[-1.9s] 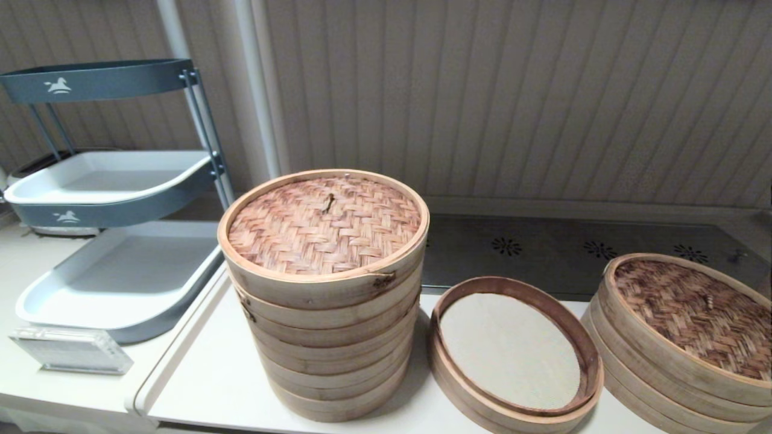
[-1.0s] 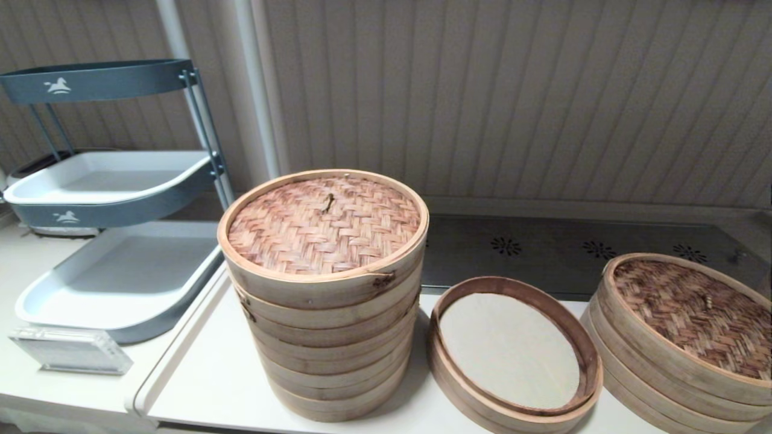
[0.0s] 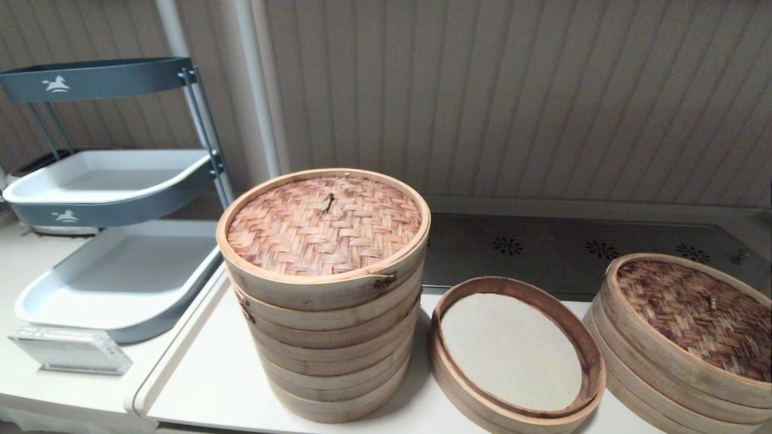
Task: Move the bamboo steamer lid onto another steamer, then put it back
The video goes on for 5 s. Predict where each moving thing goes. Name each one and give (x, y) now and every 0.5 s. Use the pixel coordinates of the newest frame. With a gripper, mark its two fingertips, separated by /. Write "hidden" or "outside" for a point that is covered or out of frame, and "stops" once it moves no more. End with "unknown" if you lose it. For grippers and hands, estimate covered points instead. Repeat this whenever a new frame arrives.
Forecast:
woven bamboo steamer lid: (698, 323) (698, 323) (698, 323) (698, 323) (698, 323) (698, 323) (699, 323) (705, 319) (704, 312) (690, 307) (662, 305)
robot's right gripper: outside (745, 263)/(771, 270) (701, 278)/(762, 298) (683, 292)/(756, 315) (683, 297)/(749, 318) (711, 309)/(715, 310) (709, 311)/(713, 312) (720, 294)/(724, 295) (725, 284)/(729, 285) (708, 274)/(713, 274) (672, 265)/(676, 266)

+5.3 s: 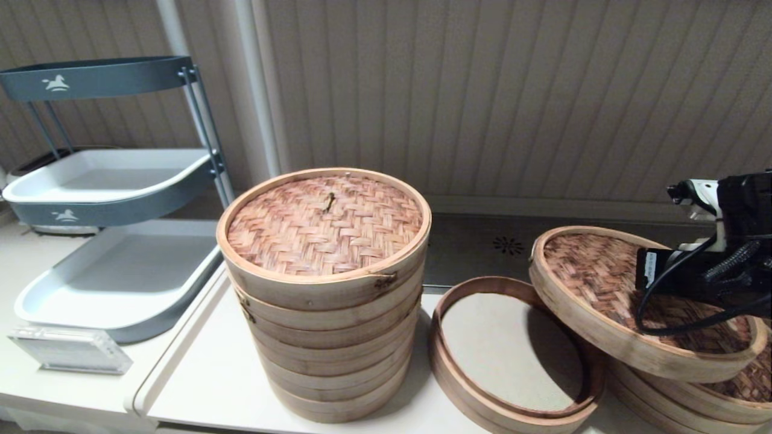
woven bamboo steamer lid: (647, 304) (615, 314) (584, 324) (563, 329) (546, 332) (532, 337) (525, 339) stops
robot's right gripper: (644, 265)/(648, 266) (608, 275)/(612, 275) (579, 284)/(583, 283) (559, 285)/(563, 285) (543, 297)/(547, 296) (526, 300)/(530, 300) (524, 304)/(527, 304) (524, 308)/(527, 308) (520, 311)/(524, 310) (518, 309)/(521, 309) (508, 314)/(541, 310)

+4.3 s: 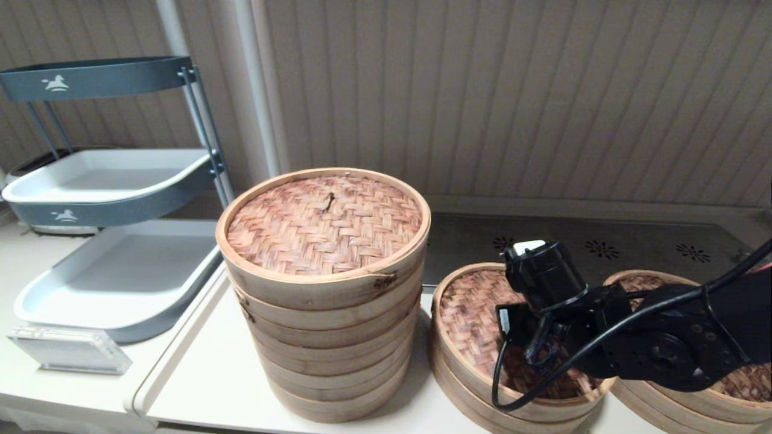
robot's right gripper: (518, 309)/(521, 308) (513, 312)/(534, 310) (504, 307)/(555, 302) (545, 282)/(606, 277) (682, 279)/(685, 279) outside outside outside outside outside outside

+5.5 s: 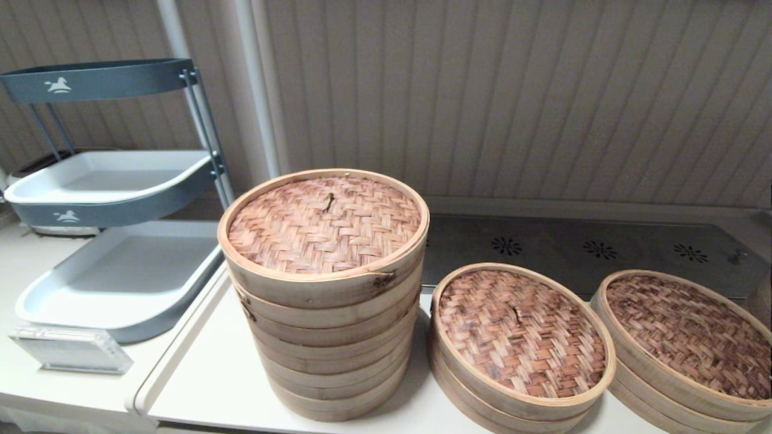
robot's right gripper: outside outside outside outside (652, 291)/(655, 291) (581, 316)/(583, 316) (546, 331)/(571, 326) (516, 328)/(563, 319) (502, 320)/(557, 310) (498, 324)/(555, 314) (510, 323)/(540, 318)

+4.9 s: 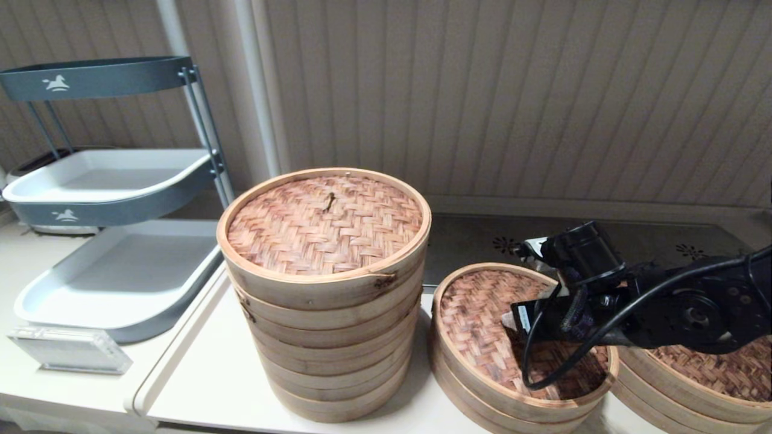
woven bamboo steamer lid: (522, 341) (525, 341) (528, 340) (542, 334) (561, 327) (593, 302) (622, 272) (616, 275) (636, 285) (614, 280) (649, 289)
robot's right gripper: (508, 323)/(542, 317) (518, 316)/(521, 316) (521, 311)/(524, 311) (535, 297)/(539, 297) (557, 291)/(561, 291) (615, 276)/(619, 276) (642, 267)/(647, 267) (629, 253)/(633, 253) (615, 249)/(619, 248) (618, 244)/(622, 244) (640, 249)/(644, 249)

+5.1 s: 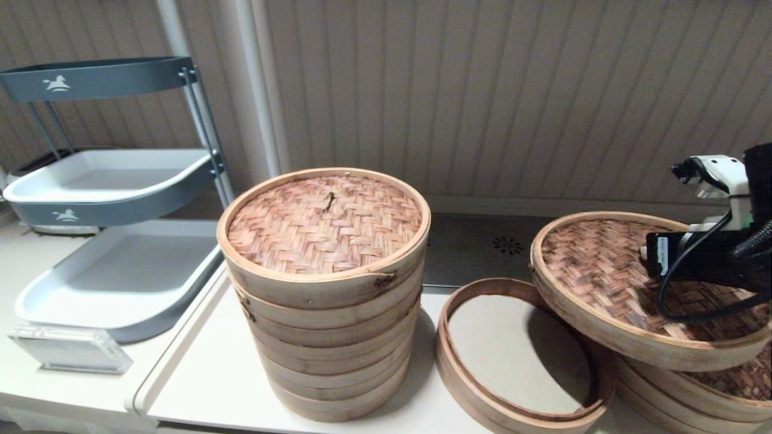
woven bamboo steamer lid: (654, 291) (687, 300) (710, 315) (715, 317) (714, 323) (712, 328) (712, 331) (709, 334) stops
robot's right gripper: (645, 250)/(650, 250) (695, 263)/(699, 263) (732, 281)/(737, 282) (734, 288)/(738, 289) (735, 294)/(739, 294) (731, 296)/(736, 297) (729, 299)/(733, 300) (727, 303)/(731, 304) stops

